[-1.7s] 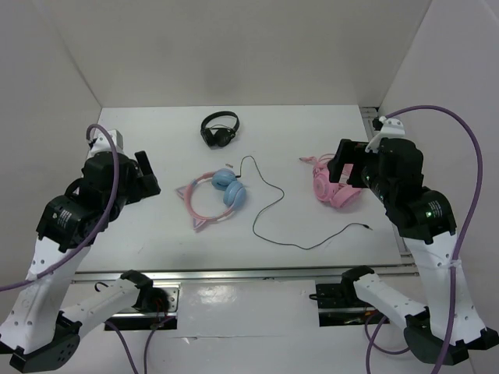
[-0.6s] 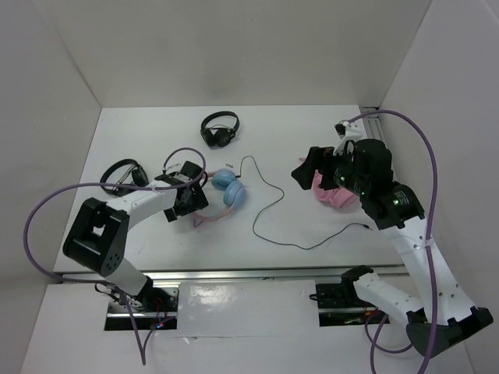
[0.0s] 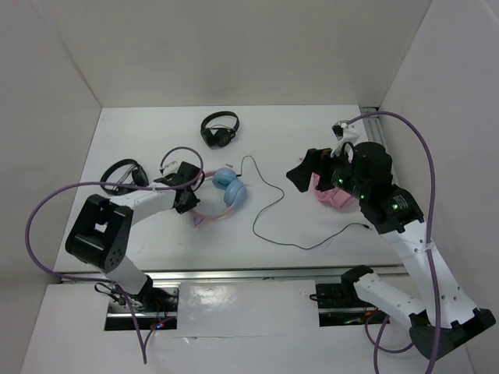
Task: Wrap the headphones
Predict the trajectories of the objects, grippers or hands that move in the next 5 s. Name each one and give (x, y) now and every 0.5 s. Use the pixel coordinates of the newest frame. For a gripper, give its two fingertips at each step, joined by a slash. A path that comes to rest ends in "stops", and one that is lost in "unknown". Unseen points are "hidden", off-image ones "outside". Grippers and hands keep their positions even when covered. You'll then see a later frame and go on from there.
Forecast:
pink and blue cat-ear headphones with black cable: (215, 195) (204, 170) (190, 174) (183, 176) (197, 190) (227, 214) (242, 226) (235, 208) (234, 164) (212, 116) (192, 110)
robot's left gripper: (189, 207)/(189, 207) (173, 182)/(173, 182) (150, 181)/(150, 181) (147, 184)/(147, 184) (139, 180)/(139, 180) (217, 208)/(217, 208) (222, 200)/(222, 200) (207, 187)/(207, 187) (208, 156)/(208, 156) (164, 99)/(165, 99) (147, 108)/(147, 108)
robot's right gripper: (288, 173)/(311, 168) (266, 190)/(285, 182) (248, 180)/(260, 170) (242, 176)/(249, 170) (256, 164)/(256, 164) (262, 152)/(262, 152) (252, 174)/(252, 174) (244, 174)/(244, 174) (226, 179)/(229, 176) (222, 209)/(223, 208) (215, 227)/(215, 227)

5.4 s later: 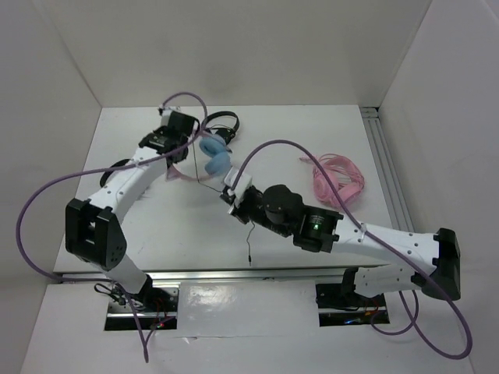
pink and blue cat-ear headphones with black cable: (200, 156) (226, 193) (225, 179) (222, 152) (221, 118) (203, 110) (198, 134) (217, 200) (225, 218) (224, 204) (223, 190)
robot's left gripper: (166, 155)/(167, 155) (195, 177)/(195, 178) (200, 169)/(200, 169) (185, 139)/(185, 139) (186, 112)/(186, 112) (161, 112)/(161, 112) (156, 138)/(156, 138) (196, 186)/(196, 186) (209, 189)/(209, 189) (210, 177)/(210, 177) (206, 157)/(206, 157)
robot's right gripper: (221, 194)/(221, 194) (264, 128)/(264, 128) (254, 128)/(254, 128) (217, 160)/(217, 160) (214, 189)/(214, 189) (219, 200)/(219, 200) (202, 222)/(202, 222) (230, 194)/(230, 194) (252, 179)/(252, 179) (260, 164)/(263, 161) (262, 165)/(270, 158)

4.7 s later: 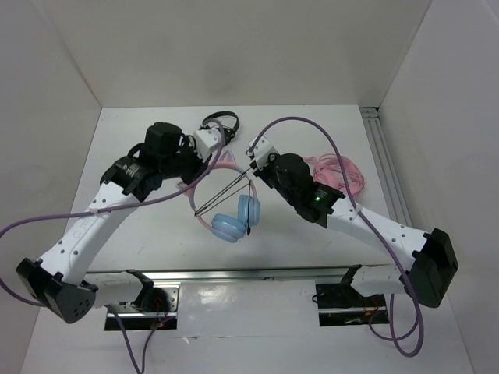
pink and blue cat-ear headphones with black cable: (223, 199) (223, 185) (222, 158) (252, 145) (274, 142) (280, 142) (280, 135) stops
robot's left gripper: (209, 170)/(209, 170) (208, 159)/(208, 159) (201, 145)/(201, 145) (215, 126)/(215, 126) (253, 140)/(253, 140) (254, 145)/(254, 145) (253, 147)/(253, 147) (256, 143)/(272, 129) (254, 134)/(273, 123) (180, 148)/(207, 142) (118, 189)/(149, 181)
robot's right gripper: (261, 163)/(267, 158) (259, 169)/(274, 157) (265, 168)/(289, 155) (280, 172)/(308, 168) (292, 176)/(321, 177) (284, 191)/(311, 189) (275, 201)/(301, 196) (276, 203)/(303, 198) (277, 203)/(304, 198) (303, 169)/(335, 170) (349, 170)/(382, 173)

